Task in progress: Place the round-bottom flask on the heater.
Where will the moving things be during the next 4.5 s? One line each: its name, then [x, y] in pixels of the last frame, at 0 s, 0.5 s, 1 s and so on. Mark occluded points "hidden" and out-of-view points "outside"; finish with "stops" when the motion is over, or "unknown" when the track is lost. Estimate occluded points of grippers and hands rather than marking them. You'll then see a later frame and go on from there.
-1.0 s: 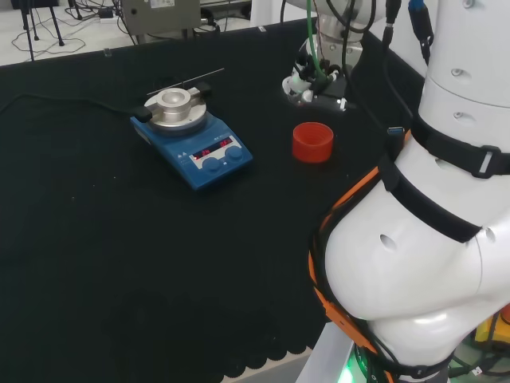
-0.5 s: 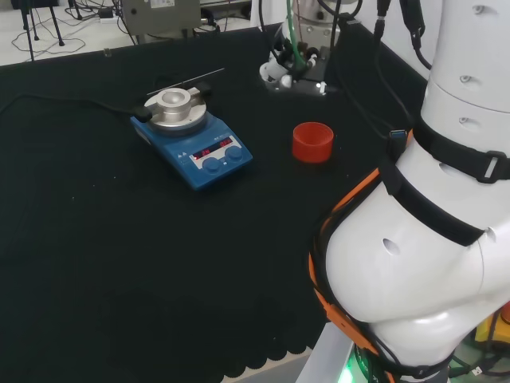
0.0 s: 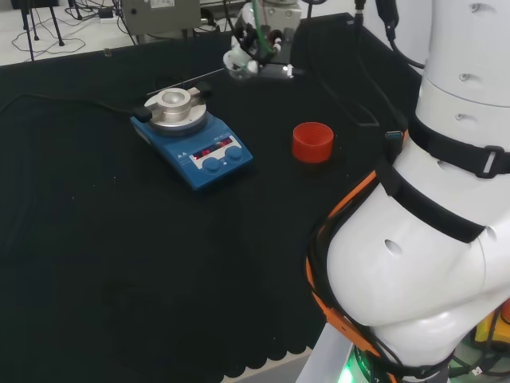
clear round-bottom flask: [240, 69] [207, 70] [182, 74] [167, 80] [170, 90] [172, 92] [172, 94] [173, 94] stops
robot's hand: [239, 57] [205, 56] [178, 60] [161, 67] [163, 74] [166, 76] stops

